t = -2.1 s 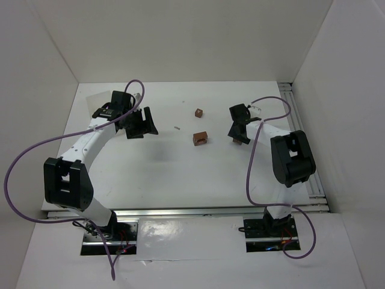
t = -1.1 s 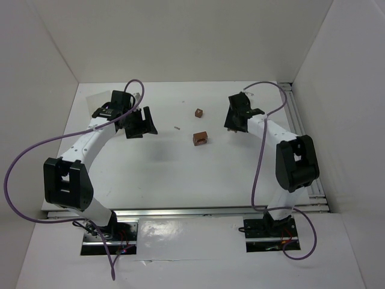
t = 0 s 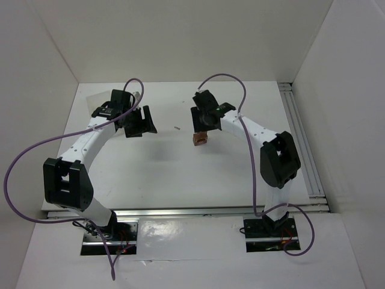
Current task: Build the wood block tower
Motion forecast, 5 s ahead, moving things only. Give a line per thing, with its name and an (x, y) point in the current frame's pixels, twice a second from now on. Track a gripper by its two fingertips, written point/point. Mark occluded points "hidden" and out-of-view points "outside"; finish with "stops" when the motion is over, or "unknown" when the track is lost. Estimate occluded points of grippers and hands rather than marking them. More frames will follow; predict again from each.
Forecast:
robot's right gripper: (197, 130)/(207, 128) (195, 131)/(205, 130) (194, 131)/(204, 129) (195, 132)/(205, 130) (195, 132)/(205, 130) (195, 132)/(205, 130) (195, 132)/(206, 131) (195, 133)/(208, 131) (192, 129)/(210, 126) (195, 112)/(209, 112) (193, 111)/(205, 112)

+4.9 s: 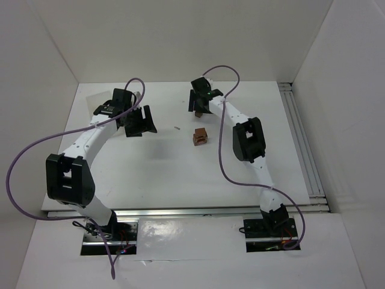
small brown cube with white marking: (199, 113) (200, 114) (224, 100) (229, 133) (233, 154) (232, 158) (233, 157) (233, 158) (230, 155) stops
robot's right gripper: (193, 110)/(206, 112) (197, 113)/(203, 113) (220, 99)/(226, 101) (225, 131)/(231, 133) (231, 156)/(238, 159) (227, 156)/(242, 159) (228, 152)/(241, 155) (231, 154)/(238, 156) (232, 150)/(238, 151) (229, 141)/(237, 143) (225, 150)/(237, 151)

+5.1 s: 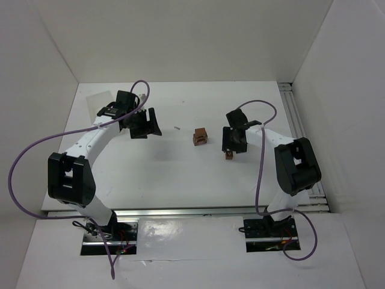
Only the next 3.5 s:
small brown cube with white marking: (229, 155) (229, 155) (222, 125) (203, 122) (202, 125) stops
robot's right gripper: (225, 151)/(237, 152) (226, 152)/(233, 153) (220, 124)/(227, 125) (199, 117)/(206, 117) (198, 123)/(205, 122) (198, 125)/(205, 124) (196, 126)/(206, 125) (196, 115)/(216, 114)

